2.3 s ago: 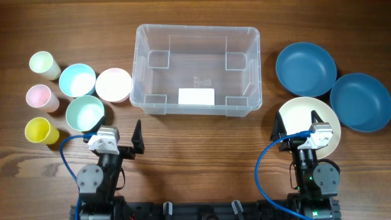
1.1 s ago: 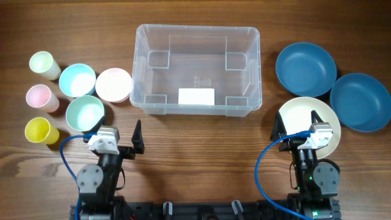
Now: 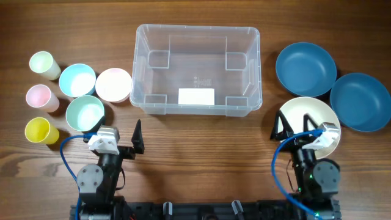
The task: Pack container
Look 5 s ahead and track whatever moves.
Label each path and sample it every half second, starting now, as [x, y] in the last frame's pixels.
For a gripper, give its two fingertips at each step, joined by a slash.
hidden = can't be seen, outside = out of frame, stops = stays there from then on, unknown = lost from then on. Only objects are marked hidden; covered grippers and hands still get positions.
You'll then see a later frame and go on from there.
robot's right gripper: [280, 111]/[305, 115] [315, 119]/[342, 137] [306, 120]/[329, 143] [292, 121]/[318, 140] [284, 112]/[312, 125] [283, 111]/[310, 125] [326, 124]/[348, 150] [337, 133]/[353, 162] [321, 143]/[333, 163] [324, 149]/[326, 153] [320, 151]/[320, 151]

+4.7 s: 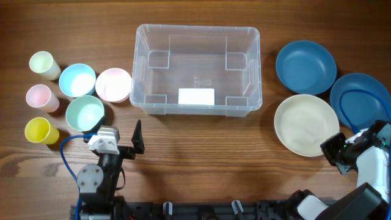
cream plate: [307, 125] [305, 119] [284, 84] [258, 42] [211, 54] [209, 71] [212, 74] stops
robot's right gripper: [324, 151]/[324, 151] [321, 148]/[321, 148] [343, 110]/[343, 110] [295, 37]/[296, 37] [244, 50]/[245, 50] [240, 63]/[240, 63] [236, 64]/[245, 62] [252, 54]/[262, 54] [355, 78]/[366, 86] [318, 96]/[324, 103] [315, 91]/[320, 99]

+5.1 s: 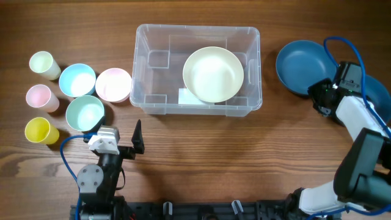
dark blue plate: [306, 67] [300, 71] [294, 75] [264, 69] [233, 64] [209, 62] [209, 73] stops
dark blue plate: [360, 102] [360, 102] [360, 102] [360, 102] [360, 102] [360, 102] [360, 102] [360, 102] [361, 102] [359, 106] [339, 107]
robot's right gripper: [314, 91]/[318, 100] [315, 91]/[317, 97] [316, 95]/[317, 95] [312, 79]/[312, 79] [325, 41]/[326, 42] [246, 58]/[246, 58] [233, 64]/[247, 64] [337, 77]/[353, 86] [329, 98]/[347, 109] [325, 102]/[332, 106] [319, 101]/[320, 101]

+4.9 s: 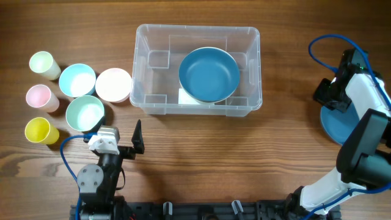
dark blue plate: [350, 119] [296, 59] [259, 44] [234, 58] [210, 73] [212, 74] [215, 75] stops
robot's right gripper: [323, 103]/[323, 103] [285, 43]/[285, 43] [204, 67]/[204, 66] [192, 74]/[192, 74] [183, 77]/[197, 70] [192, 78]/[192, 78] [233, 86]/[233, 86] [233, 81]/[236, 81] [250, 39]/[281, 41] [304, 30]/[343, 42] [303, 30]/[342, 42]

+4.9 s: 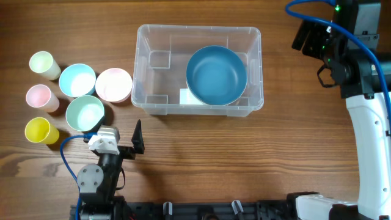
robot's left gripper: [106, 117]/[138, 120] [106, 117]/[138, 120] [100, 112]/[135, 116] [72, 101]/[114, 100] [63, 146]/[90, 119] [66, 142]/[81, 112] [69, 134]/[83, 110] [78, 141]/[89, 119] [83, 135]/[87, 124] [84, 132]/[86, 128] [85, 134]/[85, 134]

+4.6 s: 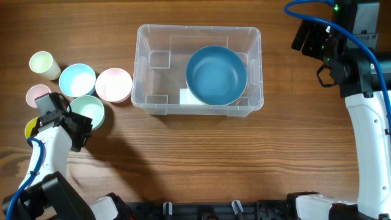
mint green bowl: [86, 114] [88, 107] [90, 100] [115, 80] [163, 50] [172, 50] [172, 62] stops
pink bowl: [114, 85] [114, 85] [114, 85] [114, 85] [114, 85] [114, 85] [114, 85] [114, 85] [114, 85] [115, 86] [122, 80]
robot's left gripper: [84, 135]/[86, 129] [86, 135]/[86, 135] [76, 136]/[76, 136] [94, 87]/[94, 87] [151, 54]/[151, 54] [156, 54]/[156, 53] [145, 58]/[157, 55] [79, 97]/[92, 84] [95, 103]/[108, 88] [107, 99]/[108, 97] [98, 93]/[98, 93]

